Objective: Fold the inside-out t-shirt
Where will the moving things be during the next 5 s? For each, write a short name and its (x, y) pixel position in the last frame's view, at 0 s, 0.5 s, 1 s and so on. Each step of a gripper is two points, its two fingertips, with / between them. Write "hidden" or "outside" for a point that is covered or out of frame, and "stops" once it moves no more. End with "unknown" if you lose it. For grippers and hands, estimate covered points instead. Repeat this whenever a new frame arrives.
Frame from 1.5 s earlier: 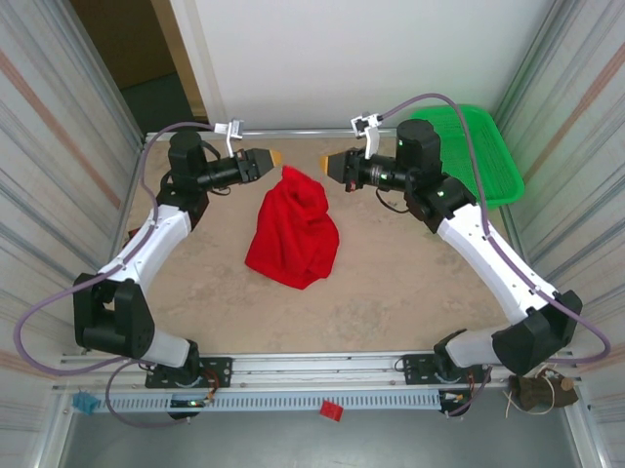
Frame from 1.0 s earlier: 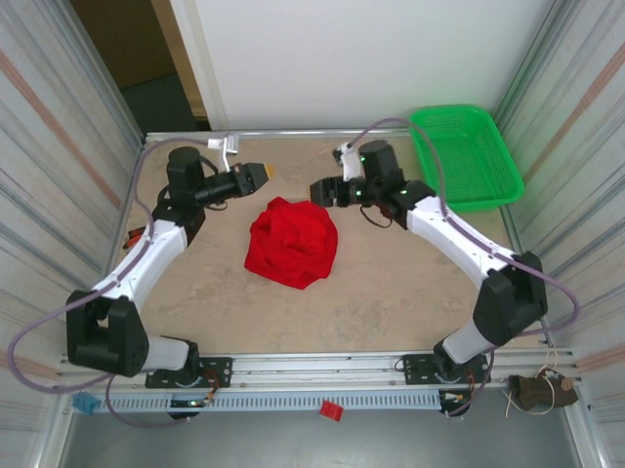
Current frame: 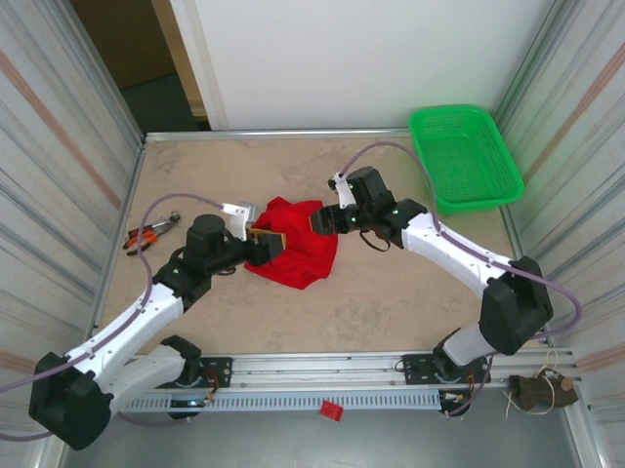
red t-shirt: (292, 243) (293, 241) (295, 238) (295, 234) (296, 230) stops
robot's left gripper: (271, 234)/(284, 238) (268, 233)/(284, 237) (283, 227)/(301, 232) (308, 220)/(310, 221) (292, 186)/(292, 186) (296, 190)/(296, 190) (275, 184)/(277, 185) (275, 192)/(287, 202) (296, 199)/(314, 209) (302, 183)/(319, 192) (291, 161)/(291, 161)
robot's right gripper: (313, 221)/(333, 216) (321, 213)/(321, 213) (317, 189)/(317, 189) (316, 186)/(316, 186) (329, 184)/(340, 188) (312, 192)/(330, 188) (322, 185)/(322, 185) (322, 178)/(322, 178) (318, 179)/(318, 179) (318, 182)/(318, 182) (328, 183)/(328, 183)

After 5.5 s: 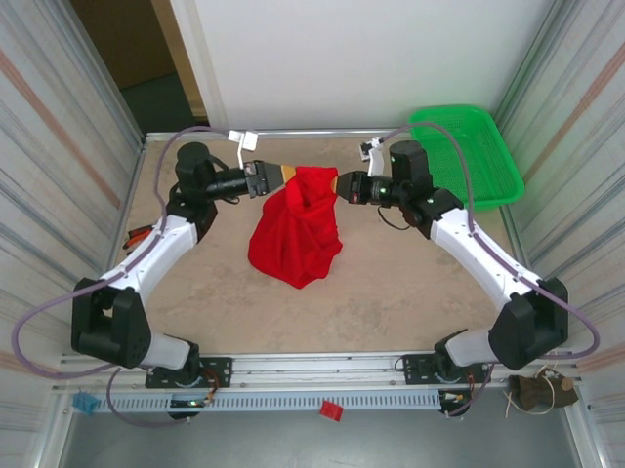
red t-shirt: (299, 227) (303, 238) (304, 240) (306, 223) (306, 223) (305, 228) (305, 234) (306, 236) (310, 236) (317, 236) (324, 236)
robot's left gripper: (292, 171)/(293, 172) (290, 189)/(300, 200) (305, 211)/(319, 225) (336, 186)/(337, 187) (331, 107)/(331, 107) (280, 117)/(283, 118) (245, 155)/(258, 152) (294, 254)/(315, 256) (321, 247)/(332, 248) (271, 209)/(272, 209) (259, 220)/(283, 225)
robot's right gripper: (333, 184)/(333, 184) (333, 181)/(333, 181) (330, 180)/(330, 180) (337, 163)/(341, 164) (394, 186)/(411, 192) (370, 193)/(372, 194) (353, 217)/(371, 220) (332, 236)/(352, 236) (347, 228)/(347, 228) (369, 208)/(369, 208) (351, 229)/(375, 230)

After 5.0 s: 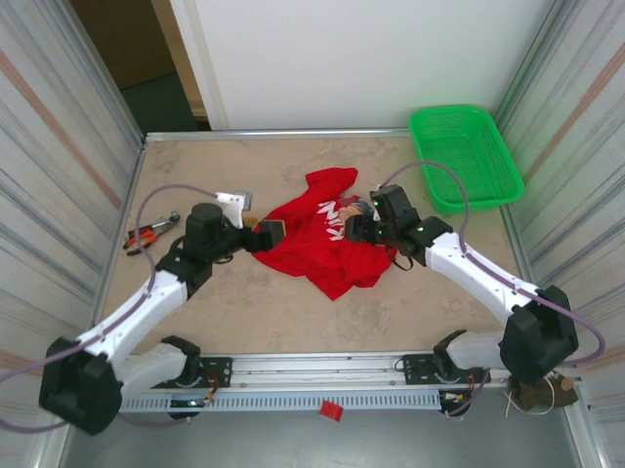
red t-shirt: (324, 236) (324, 236) (324, 236) (324, 237) (322, 243) (321, 249) (319, 251) (316, 237) (320, 243) stops
robot's left gripper: (259, 220)/(284, 225) (288, 246)/(315, 262) (310, 244)/(333, 266) (324, 239)/(324, 239) (328, 203)/(328, 204) (328, 206)/(328, 206) (318, 190)/(318, 190) (313, 180)/(314, 180) (279, 174)/(292, 179) (319, 201)/(336, 213) (316, 190)/(317, 190)
robot's right gripper: (350, 228)/(374, 230) (346, 263)/(357, 261) (352, 254)/(352, 254) (360, 242)/(360, 242) (361, 220)/(381, 221) (336, 226)/(357, 220) (333, 216)/(354, 209) (329, 196)/(329, 196) (334, 184)/(334, 183) (332, 186)/(332, 186) (342, 190)/(342, 190)

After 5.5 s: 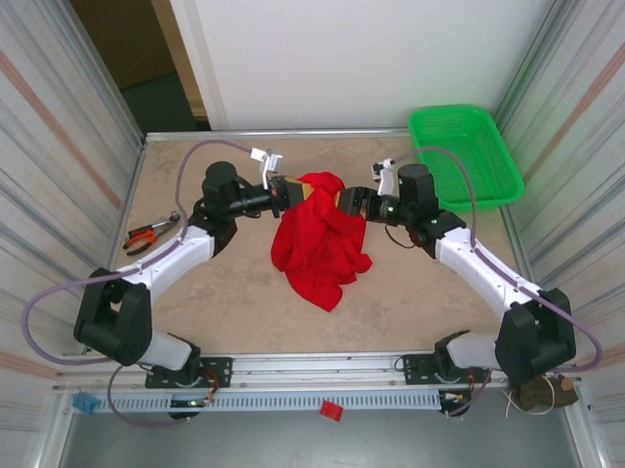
robot's left gripper: (313, 188)/(313, 188) (310, 192)/(310, 192) (287, 188)/(294, 193) (300, 183)/(308, 195) (312, 193)/(315, 199) (314, 187)/(315, 187) (319, 187)/(319, 187) (321, 189)/(321, 189) (305, 173)/(313, 176) (327, 193)/(339, 207) (335, 197)/(336, 197)
robot's right gripper: (336, 198)/(351, 201) (330, 189)/(330, 189) (332, 189)/(332, 189) (331, 197)/(331, 197) (331, 198)/(331, 198) (341, 192)/(347, 193) (331, 209)/(350, 209) (338, 190)/(338, 190) (352, 164)/(352, 164) (356, 159)/(356, 159) (361, 158)/(361, 158)

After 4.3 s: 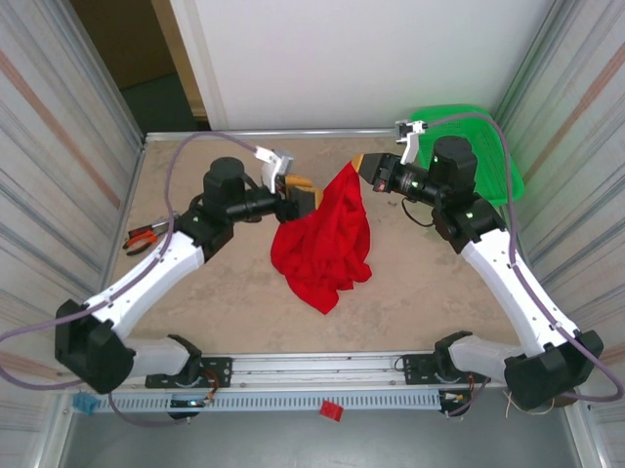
robot's left gripper: (311, 185)/(321, 195) (332, 196)/(344, 206) (323, 181)/(323, 181) (323, 186)/(323, 186) (323, 185)/(323, 185) (305, 172)/(311, 178) (322, 183)/(332, 196) (338, 184)/(343, 191) (321, 166)/(321, 166) (322, 173)/(322, 173) (322, 174)/(322, 174)
robot's right gripper: (355, 159)/(355, 159) (356, 159)/(356, 159) (366, 162)/(379, 169) (340, 187)/(353, 187) (341, 186)/(341, 186) (358, 155)/(358, 155) (352, 163)/(352, 163) (351, 167)/(351, 167) (361, 181)/(373, 187) (342, 175)/(355, 174) (331, 182)/(331, 182)

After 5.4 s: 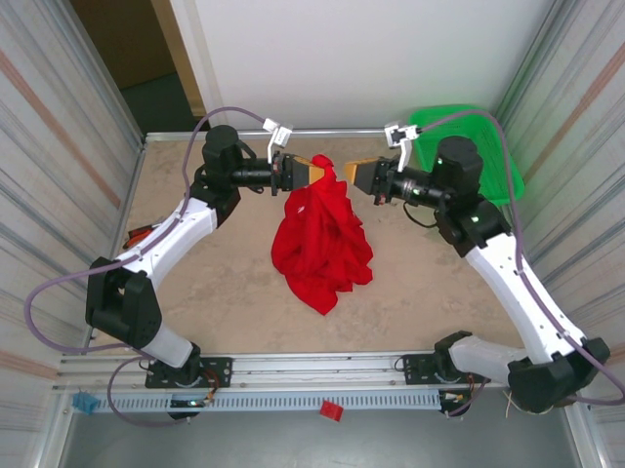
red t-shirt: (320, 238) (320, 238) (322, 236) (326, 232) (332, 236) (336, 240) (305, 205) (274, 173) (286, 201) (300, 225) (300, 225)
robot's left gripper: (322, 174)/(322, 174) (322, 173)/(322, 173) (321, 171)/(322, 173) (328, 192)/(333, 201) (304, 192)/(317, 201) (283, 232)/(302, 233) (282, 192)/(282, 192) (248, 69)/(248, 69) (271, 148)/(287, 146) (255, 261)/(275, 257) (251, 277)/(271, 272)
robot's right gripper: (346, 168)/(346, 168) (329, 180)/(340, 174) (332, 179)/(332, 179) (355, 148)/(355, 148) (397, 152)/(397, 152) (405, 177)/(405, 177) (404, 154)/(404, 154) (357, 162)/(357, 162) (380, 194)/(380, 194) (390, 207)/(390, 207) (392, 202)/(392, 202)

